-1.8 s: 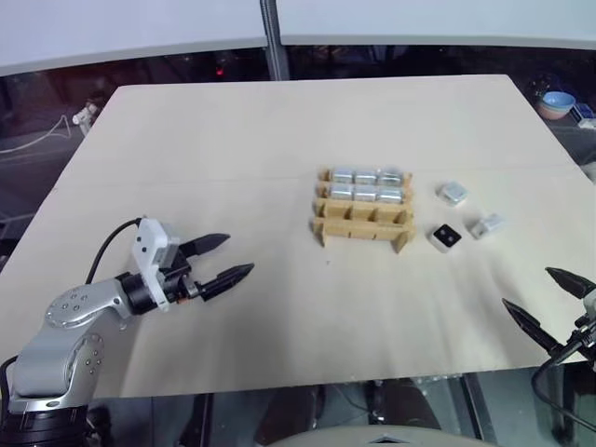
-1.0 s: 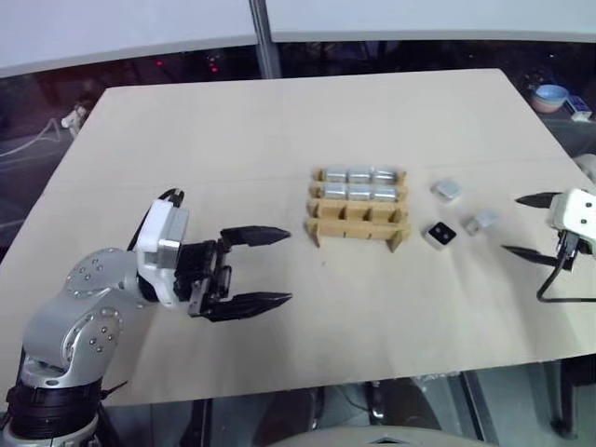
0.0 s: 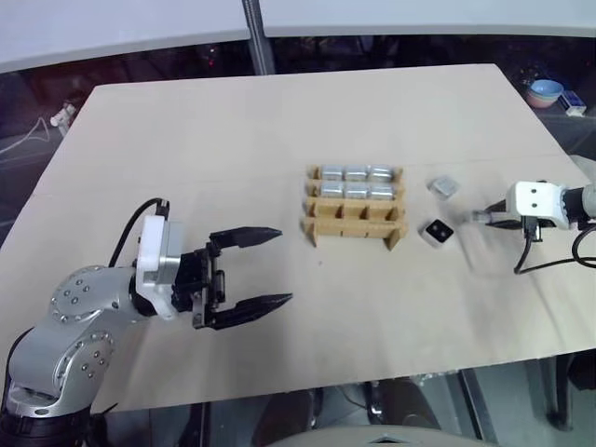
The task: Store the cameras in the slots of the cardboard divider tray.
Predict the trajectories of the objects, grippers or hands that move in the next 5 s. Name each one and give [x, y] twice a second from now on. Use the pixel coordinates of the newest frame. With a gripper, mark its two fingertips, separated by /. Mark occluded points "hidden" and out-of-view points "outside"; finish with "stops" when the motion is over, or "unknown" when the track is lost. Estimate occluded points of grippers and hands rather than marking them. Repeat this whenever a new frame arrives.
small silver camera: [480, 217] [451, 186] [339, 193] [341, 205] [339, 207] [339, 209] [335, 209] [333, 209] [335, 209] stops
black-faced silver camera: [437, 234] [439, 234] [449, 237] [443, 234] [444, 234] [448, 236] [441, 234] [440, 232] [386, 225] [347, 219] [342, 201]
left gripper: [283, 232]/[293, 295] [266, 231]/[284, 286] [226, 245]/[253, 292] [220, 250]/[250, 297] [227, 243]/[256, 292] [242, 231]/[267, 281] [260, 226]/[278, 277] [262, 231]/[276, 286] [306, 223]/[314, 244] [333, 215]/[338, 217] [339, 196]/[344, 197]
right gripper: [481, 212]/[483, 223] [459, 182]/[453, 197] [349, 187]/[344, 201] [350, 197]/[348, 212] [351, 183]/[347, 213] [404, 187]/[381, 220] [447, 222]/[421, 236] [449, 228]/[429, 236] [388, 211]/[378, 237] [345, 199]/[339, 237] [375, 190]/[355, 234]

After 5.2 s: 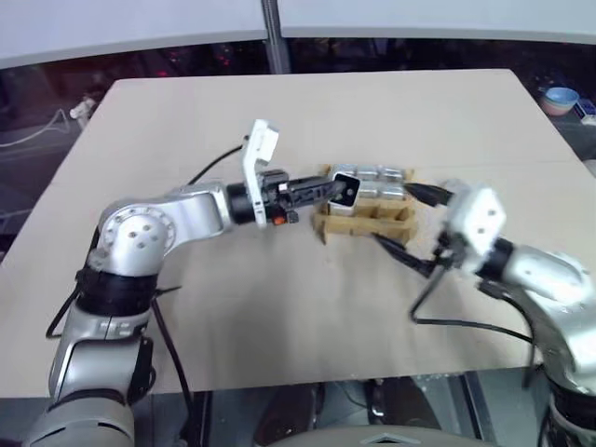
small silver camera: [342, 209] [334, 209] [333, 209] [330, 209] [322, 209] [334, 209] [331, 209] [333, 209] [330, 209] [327, 209] [324, 210]
black-faced silver camera: [345, 190] [358, 192] [356, 205] [353, 210] [348, 211] [359, 211] [357, 211] [358, 211] [356, 211] stops
small silver camera: [455, 191] [447, 187] [447, 187] [444, 185] [439, 184] [449, 187] [443, 189] [442, 190] [439, 191] [440, 191] [423, 193]
left gripper: [341, 185]/[346, 186] [357, 186]/[362, 191] [355, 201]/[361, 207] [354, 204]/[359, 212] [358, 165]/[359, 210] [290, 209]/[310, 250] [274, 211]/[298, 251] [295, 207]/[317, 231] [321, 206]/[337, 221] [301, 199]/[322, 238] [304, 200]/[325, 232]
right gripper: [402, 185]/[371, 233] [489, 186]/[464, 232] [492, 192]/[471, 245] [486, 195]/[467, 248] [490, 183]/[453, 216] [458, 183]/[431, 192] [453, 184]/[432, 196] [445, 183]/[424, 202] [437, 183]/[415, 203] [451, 186]/[428, 188] [430, 185]/[412, 199]

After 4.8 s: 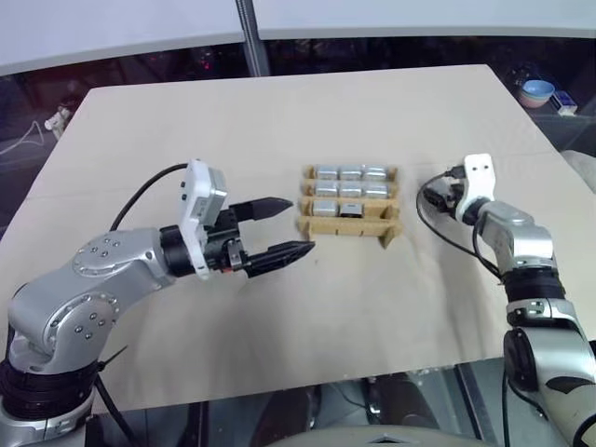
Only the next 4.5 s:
small silver camera: [324, 210] [324, 210] [329, 209] [338, 209] [335, 209] [331, 209] [331, 209] [335, 209] [333, 209] [323, 210]
black-faced silver camera: [351, 211] [350, 211] [355, 211] [364, 211] [361, 211] [356, 211] [356, 211] [360, 211] [359, 211] [348, 211]
small silver camera: [438, 191] [402, 197] [361, 201] [351, 191] [378, 192] [381, 201] [380, 206] [384, 210] [384, 211] [375, 212]
left gripper: [294, 203]/[316, 243] [318, 196]/[339, 215] [346, 200]/[356, 204] [348, 190]/[354, 192] [373, 192]/[380, 196] [376, 197]/[381, 206] [378, 200]/[381, 210] [383, 202]/[386, 212] [399, 176]/[402, 195] [398, 115]/[407, 147]
right gripper: [449, 187]/[425, 191] [402, 182]/[392, 210] [359, 181]/[351, 217] [411, 184]/[385, 229] [490, 194]/[458, 240] [510, 200]/[474, 246] [504, 205]/[467, 249] [501, 209]/[464, 251] [501, 211]/[463, 253] [502, 214]/[464, 253]

